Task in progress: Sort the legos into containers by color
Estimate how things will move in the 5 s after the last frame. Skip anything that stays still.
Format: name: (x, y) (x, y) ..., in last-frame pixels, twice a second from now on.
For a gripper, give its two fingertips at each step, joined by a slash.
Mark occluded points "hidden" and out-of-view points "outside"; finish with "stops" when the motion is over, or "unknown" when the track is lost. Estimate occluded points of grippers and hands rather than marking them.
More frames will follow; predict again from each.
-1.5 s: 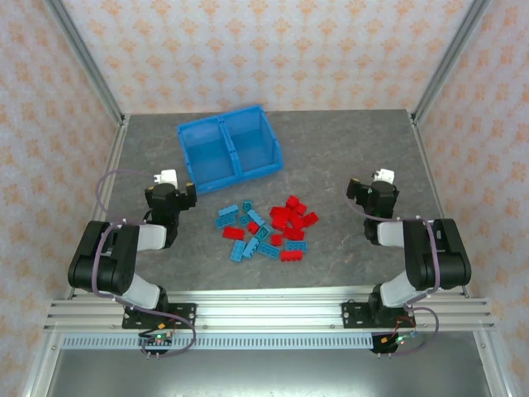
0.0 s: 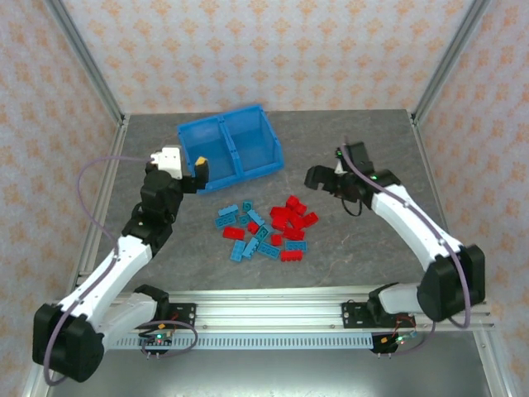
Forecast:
long red brick: (280, 213) (280, 213) (280, 213) (276, 213) (272, 205) (262, 152) (248, 141) (262, 151) stops
robot's left gripper: (166, 159)/(200, 159) (233, 195)/(243, 232) (232, 215)/(238, 250) (230, 211)/(237, 246) (228, 208)/(236, 243) (224, 201)/(237, 235) (214, 189)/(233, 219) (212, 188)/(232, 218) (223, 197)/(238, 230) (236, 208)/(244, 242) (235, 208)/(243, 243)
robot's right gripper: (312, 180)/(338, 188) (293, 211)/(317, 214) (281, 209)/(295, 213) (280, 206)/(288, 209) (278, 198)/(282, 199) (269, 145)/(273, 146) (250, 133)/(255, 133) (248, 132)/(260, 133) (280, 158)/(296, 160) (283, 199)/(304, 198) (286, 203)/(296, 201)

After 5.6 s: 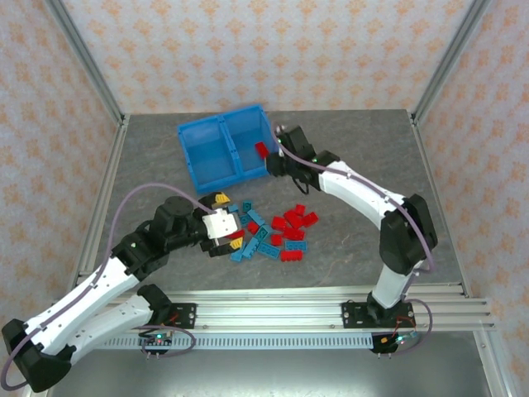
robot's left gripper: (230, 202)/(241, 236) (219, 193)/(237, 224) (217, 192)/(236, 222) (202, 177)/(229, 198) (208, 194)/(236, 194) (224, 238)/(239, 238) (231, 249)/(248, 250) (236, 253)/(245, 254) (219, 196)/(229, 196) (206, 151)/(216, 148) (206, 155)/(220, 151)
robot's right gripper: (272, 163)/(280, 162) (252, 132)/(260, 131) (248, 136)/(263, 136) (263, 142)/(281, 141) (267, 203)/(285, 201) (264, 206)/(282, 205) (264, 204)/(282, 203) (264, 204)/(282, 203) (266, 203)/(284, 202) (269, 194)/(289, 193) (271, 192)/(290, 190)

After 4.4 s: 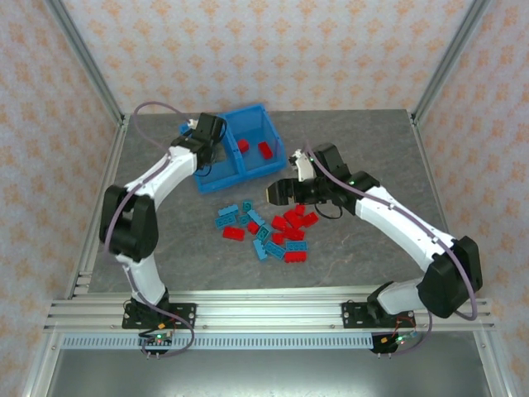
long blue brick: (228, 211) (228, 211) (228, 211) (228, 211) hidden hidden hidden hidden (203, 157) stops
robot's left gripper: (206, 154)/(216, 152) (206, 156)/(220, 151) (212, 155)/(229, 151) (214, 206)/(237, 201) (217, 212)/(238, 207) (217, 210)/(233, 206) (201, 148)/(218, 143) (197, 148)/(215, 143) (190, 139)/(213, 132) (185, 153)/(218, 159) (202, 209)/(219, 239)
robot's right gripper: (269, 196)/(288, 195) (270, 192)/(290, 191) (271, 186)/(291, 186) (268, 189)/(289, 188) (269, 188)/(289, 188) (267, 191)/(287, 191) (266, 193)/(286, 192) (268, 190)/(288, 190) (267, 190)/(288, 189) (253, 196)/(275, 196) (241, 199)/(263, 200)

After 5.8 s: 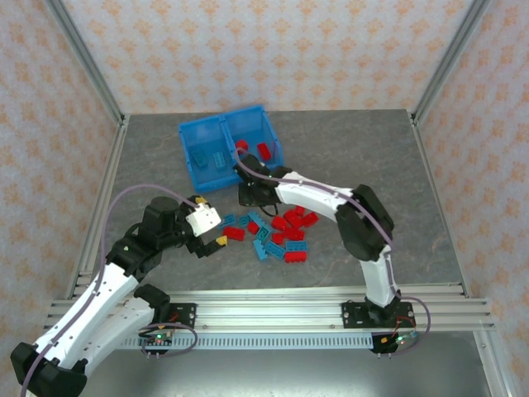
long blue brick: (226, 221) (226, 221) (226, 221) (226, 221) (226, 221) (225, 221) (224, 220) (219, 220) (212, 219) hidden hidden
robot's left gripper: (209, 206)/(225, 236) (183, 189)/(210, 214) (163, 186)/(195, 205) (164, 188)/(195, 206) (173, 185)/(203, 181) (205, 223)/(230, 208) (210, 230)/(235, 217) (216, 229)/(232, 222) (198, 225)/(225, 217) (200, 221)/(218, 216) (198, 205)/(216, 197)
robot's right gripper: (245, 199)/(252, 199) (204, 152)/(212, 152) (200, 167)/(210, 166) (202, 163)/(215, 162) (260, 181)/(281, 179) (266, 208)/(287, 201) stops

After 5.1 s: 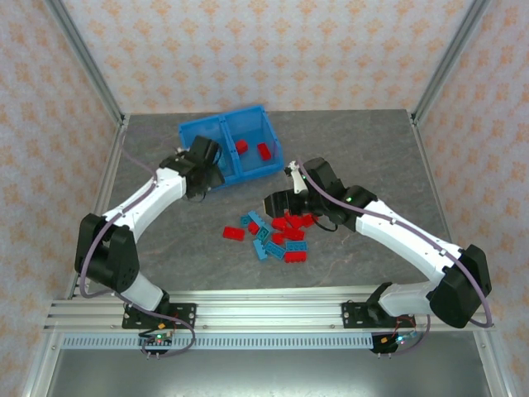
small red brick: (310, 219) (310, 219) (310, 219) (310, 220) (310, 221) (310, 222) hidden hidden hidden (254, 158) (254, 158)
robot's left gripper: (196, 188)/(215, 180) (189, 145)/(206, 138) (188, 142)/(210, 134) (180, 146)/(210, 140) (222, 196)/(236, 228) (236, 216)/(239, 250) (236, 216)/(239, 251) (222, 204)/(233, 239) (206, 194)/(224, 225) (204, 192)/(223, 223) (160, 178)/(193, 192)
robot's right gripper: (268, 204)/(290, 199) (267, 202)/(290, 196) (266, 202)/(289, 197) (273, 197)/(299, 194) (299, 197)/(324, 205) (311, 221)/(327, 231) (317, 221)/(323, 226) (262, 148)/(269, 149) (248, 146)/(256, 146) (244, 142)/(258, 144) (244, 191)/(256, 185)

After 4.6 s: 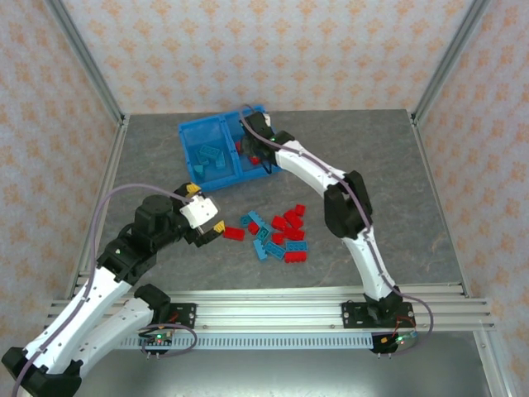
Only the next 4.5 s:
long red brick: (234, 233) (234, 233) (234, 233) hidden (241, 219) (262, 158) (256, 152) (250, 146) stops
robot's left gripper: (200, 190)/(221, 220) (157, 177)/(190, 188) (150, 178)/(183, 177) (158, 178)/(190, 181) (161, 178)/(193, 182) (214, 186)/(234, 208) (205, 184)/(228, 208) (199, 183)/(224, 205) (208, 187)/(229, 212) (223, 194)/(237, 223)
robot's right gripper: (246, 145)/(260, 146) (235, 208)/(247, 199) (225, 232)/(235, 221) (234, 242)/(242, 231) (243, 234)/(248, 228) (259, 160)/(266, 159) (248, 131)/(255, 132) (244, 138)/(257, 138) (269, 139)/(287, 142) (291, 200)/(311, 207)

